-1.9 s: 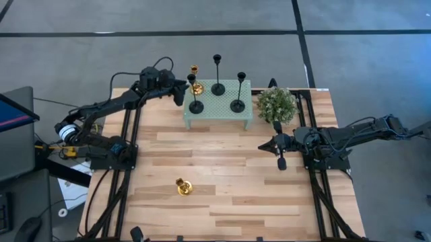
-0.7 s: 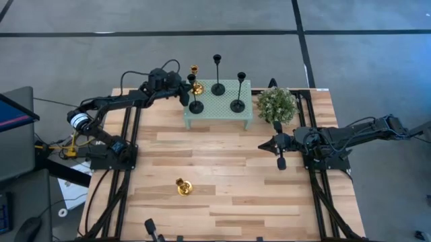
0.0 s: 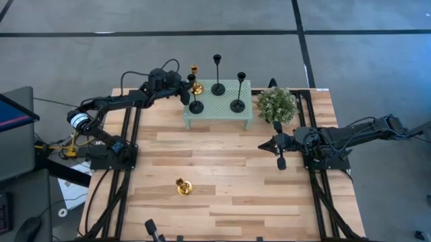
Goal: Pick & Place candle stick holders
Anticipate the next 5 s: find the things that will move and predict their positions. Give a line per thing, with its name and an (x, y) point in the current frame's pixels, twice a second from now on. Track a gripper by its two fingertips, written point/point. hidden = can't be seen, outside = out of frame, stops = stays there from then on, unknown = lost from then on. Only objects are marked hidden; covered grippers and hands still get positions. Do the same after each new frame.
robot's left gripper: (194, 85)/(194, 85) (196, 88)/(196, 88) (200, 87)/(200, 87) (189, 84)/(189, 84) (180, 104)/(180, 104) (182, 134)/(182, 134) (177, 164)/(177, 164) (172, 175)/(172, 175) (171, 178)/(171, 178) (177, 178)/(176, 179) (179, 181)/(176, 186)

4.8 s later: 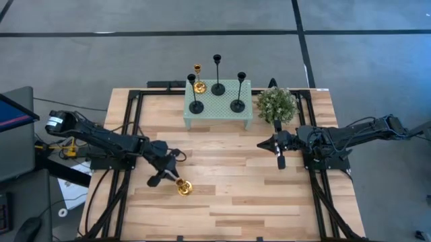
gold candlestick holder: (184, 187) (184, 187) (183, 187) (188, 183) (200, 172) (212, 158) (213, 152) stops
robot's left gripper: (179, 179)/(177, 182) (184, 184)/(179, 190) (188, 188)/(184, 194) (189, 189)/(188, 191) (205, 176)/(204, 178) (217, 157)/(217, 158) (218, 152)/(218, 154) stops
robot's right gripper: (257, 146)/(257, 146) (257, 146)/(257, 146) (257, 146)/(257, 146) (257, 146)/(257, 146) (258, 144)/(258, 144) (258, 150)/(258, 150) (247, 146)/(247, 141) (232, 149)/(233, 142) (218, 153)/(218, 146) (211, 154)/(211, 147) (210, 148)/(211, 142)

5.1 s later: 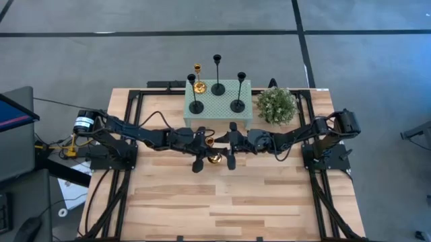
gold candlestick holder: (213, 152) (213, 152) (213, 151) (213, 151) (219, 151) (234, 143) (255, 130) (265, 108) (263, 87) (254, 80) (246, 79)
robot's left gripper: (218, 153)/(218, 154) (218, 153)/(218, 154) (218, 153)/(218, 154) (219, 152)/(219, 154) (219, 151)/(219, 154) (219, 149)/(219, 156) (207, 145)/(206, 151) (197, 168)/(195, 173) (191, 182)/(189, 187) stops
robot's right gripper: (210, 148)/(211, 141) (209, 150)/(209, 145) (210, 150)/(210, 146) (210, 148)/(210, 148) (215, 147)/(215, 147) (227, 138)/(227, 138) (252, 127)/(252, 127) (266, 103)/(266, 103) (263, 83)/(263, 83) (253, 73)/(253, 73) (244, 71)/(244, 71)

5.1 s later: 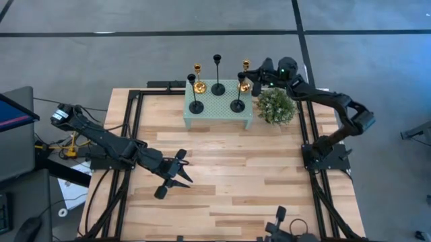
robot's left gripper: (191, 182)/(189, 187) (191, 182)/(189, 187) (191, 182)/(189, 187) (191, 182)/(189, 187) (191, 182)/(189, 187) (191, 182)/(189, 187) (194, 176)/(192, 181) (192, 154)/(191, 157) (174, 138)/(174, 138) (166, 134)/(166, 134) (164, 138)/(164, 138)
robot's right gripper: (243, 73)/(243, 73) (242, 74)/(242, 74) (238, 74)/(238, 74) (239, 75)/(239, 75) (238, 79)/(239, 76) (249, 78)/(253, 71) (268, 91)/(269, 86) (265, 107)/(265, 106) (271, 108)/(271, 108) (278, 116)/(278, 116) (283, 120)/(283, 120)

